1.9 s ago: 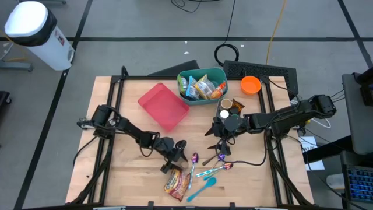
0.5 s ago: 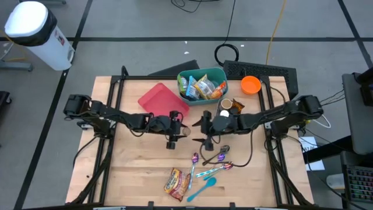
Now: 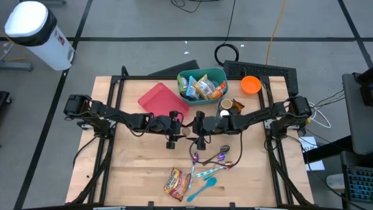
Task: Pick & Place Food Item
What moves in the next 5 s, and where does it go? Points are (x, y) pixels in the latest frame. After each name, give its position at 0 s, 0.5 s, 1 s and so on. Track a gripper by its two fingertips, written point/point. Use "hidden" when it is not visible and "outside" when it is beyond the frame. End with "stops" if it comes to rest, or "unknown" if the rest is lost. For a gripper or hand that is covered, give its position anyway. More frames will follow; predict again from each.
small spice jar with tan lid: (186, 132) (186, 132) (209, 124) (224, 124) (222, 122) (220, 121) stops
robot's right gripper: (186, 137)/(186, 126) (186, 134)/(187, 128) (207, 126)/(208, 120) (222, 125)/(224, 120) (220, 124)/(222, 119) (219, 123)/(222, 119) (219, 125)/(222, 118) (219, 125)/(222, 118) (220, 125)/(223, 118) (218, 132)/(219, 124) (218, 138)/(218, 130)

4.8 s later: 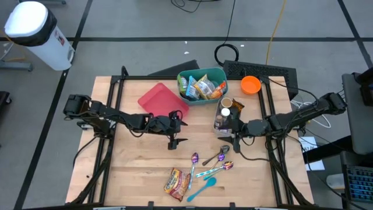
red and yellow snack bag: (177, 184) (177, 184) (177, 184) (178, 183) (178, 181) (179, 178) (179, 168) (180, 158) (180, 149) (183, 148) (185, 145)
robot's left gripper: (188, 125)/(188, 139) (188, 136)/(185, 150) (178, 164)/(171, 177) (178, 168)/(172, 180) (177, 172)/(174, 176) (174, 167)/(174, 167) (176, 153)/(176, 153) (180, 144)/(180, 144) (180, 144)/(180, 144) (180, 144)/(180, 144) (181, 132)/(181, 134)
robot's right gripper: (218, 137)/(218, 129) (218, 138)/(218, 130) (217, 138)/(218, 130) (217, 138)/(217, 130) (217, 138)/(217, 130) (217, 138)/(217, 130) (212, 136)/(213, 127) (196, 143)/(196, 134) (188, 150)/(186, 140) (187, 146)/(187, 144) (190, 143)/(190, 143)

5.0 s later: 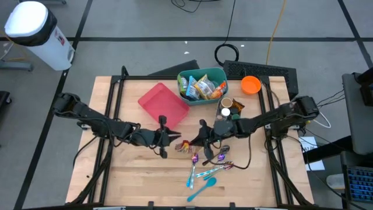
red and yellow snack bag: (184, 147) (196, 111) (206, 82) (207, 82) (209, 82) stops
dark metal spoon: (217, 155) (217, 155) (217, 155) (217, 155) (217, 155) (217, 155) (217, 155) (217, 155) (216, 155) (213, 156) (210, 157)
robot's left gripper: (181, 134)/(181, 136) (179, 128)/(180, 130) stops
robot's right gripper: (189, 144)/(189, 144) (205, 104)/(205, 104) (215, 73)/(215, 73) (211, 79)/(212, 78) (205, 84)/(211, 78) (220, 132)/(221, 124) (230, 149)/(233, 143) (228, 149)/(232, 143) (227, 150)/(229, 146) (226, 149)/(226, 149) (223, 149)/(223, 149)

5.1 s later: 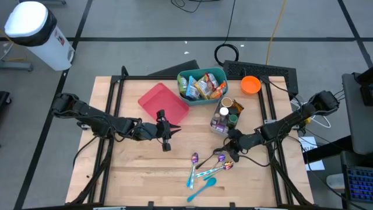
dark metal spoon: (210, 157) (211, 157) (212, 154) (213, 153) (213, 153) (209, 151) (177, 111) (173, 106) stops
robot's left gripper: (181, 127)/(181, 129) (183, 127)/(184, 133) (194, 130)/(194, 142) (203, 139)/(203, 149) (215, 142)/(215, 152) (211, 146)/(211, 146) (172, 105)/(172, 106) (164, 98)/(165, 98) (173, 98)/(174, 99) (167, 94)/(173, 99) (165, 92)/(174, 99)
robot's right gripper: (222, 149)/(222, 149) (218, 147)/(218, 147) (215, 142)/(215, 142) (215, 142)/(215, 142) (215, 142)/(215, 142) (215, 140)/(215, 140) (217, 138)/(217, 138) (217, 134)/(217, 134) stops

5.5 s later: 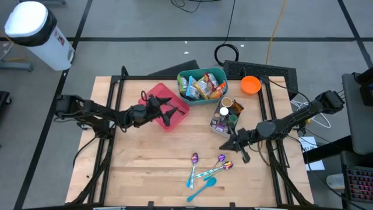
copper spoon with teal handle: (220, 170) (220, 170) (220, 170) (219, 171) (218, 171) (216, 171) (212, 167) (209, 162) (212, 165) stops
silver spoon with patterned handle: (214, 170) (214, 170) (214, 170) (214, 170) (213, 171) (211, 171) (208, 168) (204, 161) stops
metal spoon with blue handle: (191, 172) (191, 172) (191, 172) (191, 172) (191, 172) (191, 172) (190, 171) (186, 167) (184, 164) stops
robot's right gripper: (220, 148)/(220, 148) (225, 173)/(222, 169) (231, 159)/(234, 152) (232, 164)/(233, 159) (230, 169)/(231, 164) (229, 164)/(229, 164) (226, 159)/(226, 159) (222, 150)/(222, 150) (221, 153)/(222, 148) (221, 155)/(223, 151) (222, 155)/(222, 154)

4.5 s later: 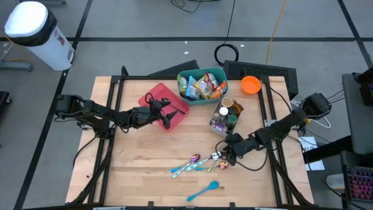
purple spoon with gold handle: (216, 162) (216, 162) (211, 156) (205, 151) (198, 130) (196, 125) (196, 121) (180, 115) (173, 113) (168, 111) (164, 109)
robot's left gripper: (171, 103)/(178, 112) (171, 103)/(177, 112) (171, 103)/(177, 111) (171, 103)/(178, 111) (185, 115)/(189, 127) (191, 120)/(195, 131) (194, 120)/(195, 123) (187, 112)/(187, 112) (164, 101)/(164, 101) (162, 102)/(162, 102) (160, 101)/(164, 104)
robot's right gripper: (221, 154)/(223, 150) (222, 155)/(222, 154) (220, 154)/(220, 154) (212, 150)/(212, 150) (206, 126)/(206, 126) (205, 120)/(205, 120) stops

